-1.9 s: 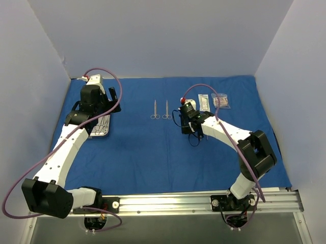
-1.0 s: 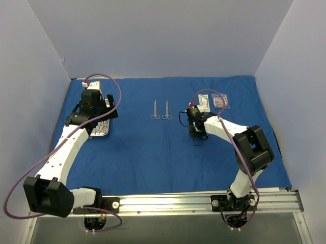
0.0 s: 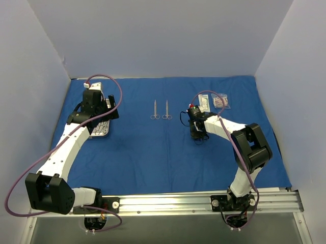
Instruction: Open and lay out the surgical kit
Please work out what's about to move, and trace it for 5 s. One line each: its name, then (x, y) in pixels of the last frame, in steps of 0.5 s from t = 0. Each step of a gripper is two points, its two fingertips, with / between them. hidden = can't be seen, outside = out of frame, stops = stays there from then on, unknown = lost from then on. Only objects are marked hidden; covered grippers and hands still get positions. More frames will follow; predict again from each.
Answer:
ring-handled steel forceps: (101, 121) (101, 121) (101, 121) (101, 121) (101, 121) (101, 121) (101, 121) (101, 121) (98, 115) (94, 108) (131, 118)
left gripper: (116, 118)/(104, 119) (115, 118)/(104, 120) (114, 119)/(103, 121) (111, 119)/(100, 121) (103, 118)/(93, 121) (102, 121)/(94, 122) (103, 121)/(97, 122) (101, 120)/(98, 121) (98, 115)/(95, 115) (94, 109)/(92, 109) (132, 120)/(130, 121)
right gripper: (194, 138)/(198, 138) (194, 135)/(199, 136) (194, 132)/(201, 133) (195, 129)/(203, 130) (198, 127)/(206, 129) (197, 128)/(206, 130) (197, 128)/(205, 130) (197, 129)/(205, 130) (197, 129)/(206, 130) (198, 129)/(206, 130) (200, 129)/(209, 130)

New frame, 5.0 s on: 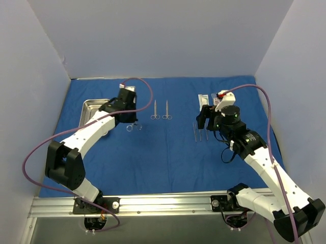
ring-handled steel forceps: (134, 118) (161, 134) (167, 136) (169, 137) stops
left gripper: (135, 121)/(132, 121) (162, 136)/(160, 136) (168, 139)/(165, 139) (171, 140)/(168, 140) (157, 127)/(151, 128) (144, 115)/(135, 116) (119, 115)/(109, 117) (105, 120)/(96, 121) (105, 122)/(97, 123) (104, 124)/(98, 125) (102, 123)/(99, 124)
right gripper: (200, 129)/(209, 130) (205, 131)/(216, 133) (206, 132)/(217, 134) (207, 133)/(218, 135) (205, 132)/(216, 134) (204, 131)/(215, 133) (200, 129)/(211, 131) (198, 128)/(209, 129) stops

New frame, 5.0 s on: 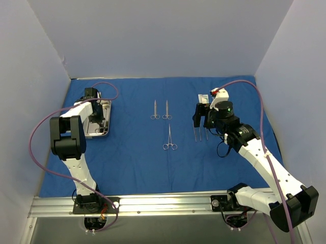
ring-handled steel forceps: (102, 124) (102, 121) (109, 115) (132, 121) (149, 133) (152, 138) (152, 138) (152, 138) (152, 138) stops
left gripper: (102, 123)/(99, 124) (101, 121)/(98, 121) (109, 116)/(106, 116) (133, 124)/(131, 124) (150, 135)/(148, 135) (154, 140)/(151, 140) (155, 140)/(150, 140) (156, 139)/(148, 139) (155, 140)/(151, 140) stops
right gripper: (196, 127)/(207, 128) (196, 127)/(207, 128) (198, 127)/(208, 128) (201, 129)/(212, 130) (204, 131)/(216, 132) stops

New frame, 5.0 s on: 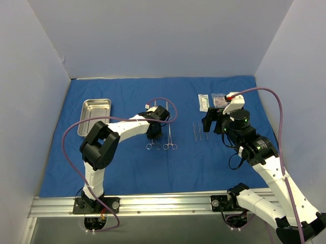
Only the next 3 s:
left gripper: (156, 139)/(153, 139) (160, 137)/(151, 137) (161, 134)/(148, 136) (152, 119)/(139, 123) (99, 119)/(97, 133) (58, 121)/(64, 142) (46, 130)/(56, 149)
right gripper: (205, 132)/(216, 133) (205, 132)/(216, 133) (205, 132)/(216, 133) (216, 126)/(228, 128) (245, 127)/(257, 133) (267, 129)/(280, 138) (273, 134)/(286, 144)

